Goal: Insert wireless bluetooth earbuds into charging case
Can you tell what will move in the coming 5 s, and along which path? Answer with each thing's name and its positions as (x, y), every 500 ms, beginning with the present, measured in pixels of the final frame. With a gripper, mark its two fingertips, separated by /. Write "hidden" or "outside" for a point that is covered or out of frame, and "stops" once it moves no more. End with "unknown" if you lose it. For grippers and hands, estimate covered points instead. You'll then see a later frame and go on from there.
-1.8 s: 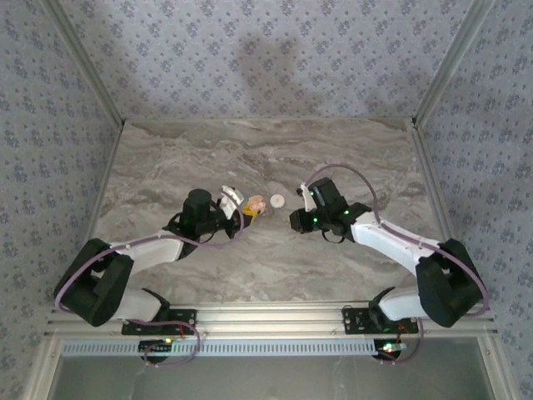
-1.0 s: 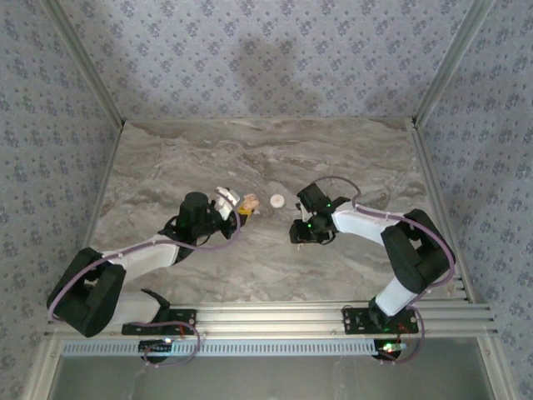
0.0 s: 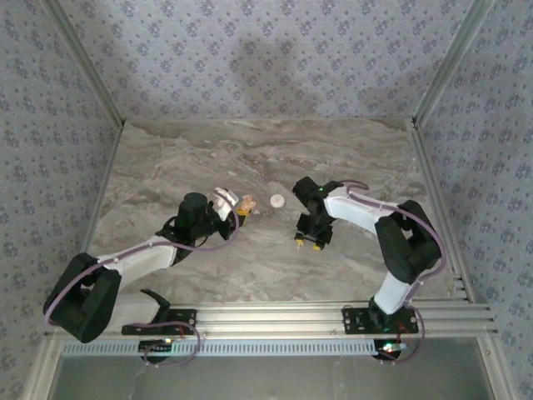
pink earbud charging case: (247, 204) (247, 204) (247, 204) (247, 204) (247, 203) (247, 204) (247, 204) (253, 210) (263, 213) (271, 211) (270, 209)
pink wireless earbud: (299, 244) (296, 246) (296, 248) (296, 248) (297, 248) (298, 249) (299, 250) hidden hidden (275, 211) (270, 211)
robot's left gripper: (243, 209)/(246, 212) (243, 209)/(246, 212) (243, 209)/(246, 212) (243, 208)/(246, 211) (243, 209)/(246, 212) (243, 210)/(245, 212) (243, 210)/(245, 212) (245, 215)/(248, 218) (262, 217)/(264, 221) (271, 214)/(273, 218) (271, 213)/(273, 217)
robot's right gripper: (301, 242)/(312, 246) (296, 240)/(306, 244) (293, 237)/(304, 241) (289, 240)/(300, 243) (290, 244)/(300, 246) (294, 248)/(302, 250) (296, 247)/(302, 249) (296, 230)/(301, 231) (288, 201)/(293, 199) (273, 208)/(278, 204) (268, 208)/(273, 204)

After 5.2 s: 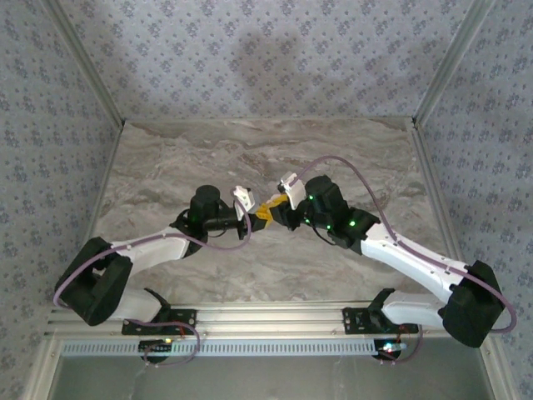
pink earbud charging case: (270, 208) (269, 206) (267, 207) (262, 209) (258, 212) (257, 211) (256, 211) (255, 210) (256, 212) (257, 213) (264, 212)
pink wireless earbud: (270, 210) (270, 208) (277, 215) (289, 230) (302, 244) (303, 244) (303, 244) (302, 243) (302, 242) (301, 240) hidden
robot's left gripper: (272, 211)/(273, 215) (272, 209)/(273, 213) (266, 211)/(268, 214) (255, 216)/(258, 220) (253, 216)/(255, 220) (251, 215)/(253, 219) (250, 214)/(253, 218) (250, 214)/(252, 218) (250, 214)/(252, 218) (251, 217)/(254, 221) (261, 216)/(263, 220)
robot's right gripper: (268, 207)/(273, 202) (267, 204)/(271, 200) (281, 201)/(285, 197) (290, 229)/(295, 227) (296, 242)/(303, 241) (293, 232)/(306, 231) (297, 241)/(308, 241) (296, 243)/(304, 244) (297, 243)/(304, 243) (296, 235)/(301, 235) (291, 199)/(296, 199)

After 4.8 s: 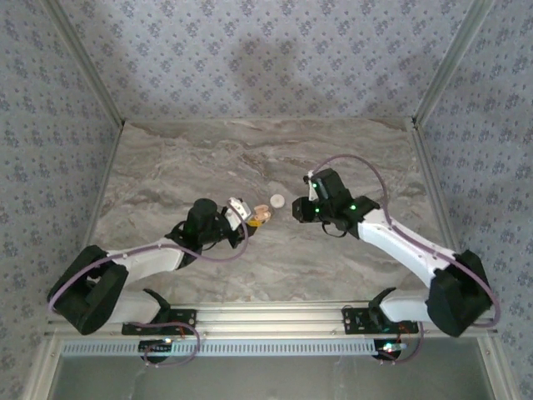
pink earbud charging case: (262, 214) (267, 208) (266, 203) stops
robot's left gripper: (257, 218)/(259, 221) (266, 211)/(268, 215) (266, 207)/(268, 211) stops
robot's right gripper: (293, 208)/(298, 208) (274, 197)/(278, 195) (264, 203)/(268, 200) (261, 203)/(265, 200) (261, 204)/(265, 200) (261, 206)/(267, 201) (260, 206)/(269, 197) (262, 202)/(274, 192) (264, 207)/(272, 201) (267, 205)/(273, 201) (267, 203)/(273, 199)

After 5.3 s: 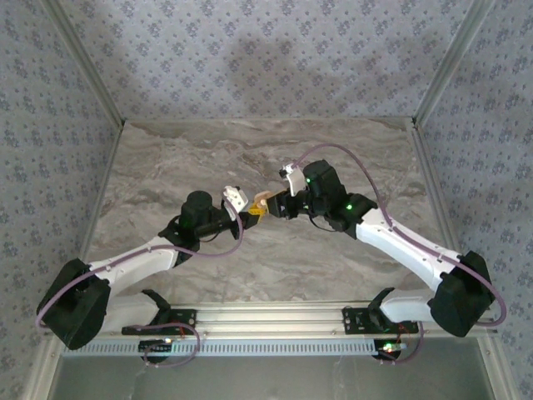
robot's right gripper: (265, 202)/(272, 198) (263, 204)/(269, 200) (263, 205)/(271, 199) (264, 205)/(270, 200) (260, 209)/(267, 202) (267, 204)/(275, 190) (262, 216)/(266, 200) (257, 210)/(261, 196) (257, 209)/(260, 199) (259, 207)/(261, 201) (264, 209)/(265, 204)

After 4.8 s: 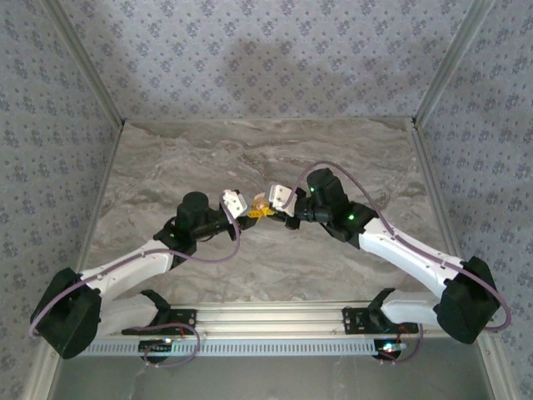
pink earbud charging case: (261, 202) (262, 207) (264, 209) (266, 209) (267, 209) (271, 205) (273, 215) (270, 230) (259, 234) stops
robot's left gripper: (260, 206)/(262, 210) (261, 210)/(263, 215) (262, 213)/(264, 218) (263, 215)/(265, 219) (263, 215)/(265, 219) (263, 211)/(265, 216) (272, 212)/(274, 214) (270, 231)/(273, 230) (239, 234)/(257, 230) (164, 186)/(194, 180) (136, 217)/(166, 210)
robot's right gripper: (263, 208)/(264, 203) (264, 211)/(264, 206) (266, 215)/(265, 207) (272, 211)/(272, 190) (269, 223)/(268, 197) (276, 234)/(275, 215) (304, 207)/(317, 200) (310, 208)/(323, 207) (320, 203)/(335, 204) (355, 187)/(384, 192) (353, 192)/(382, 192)

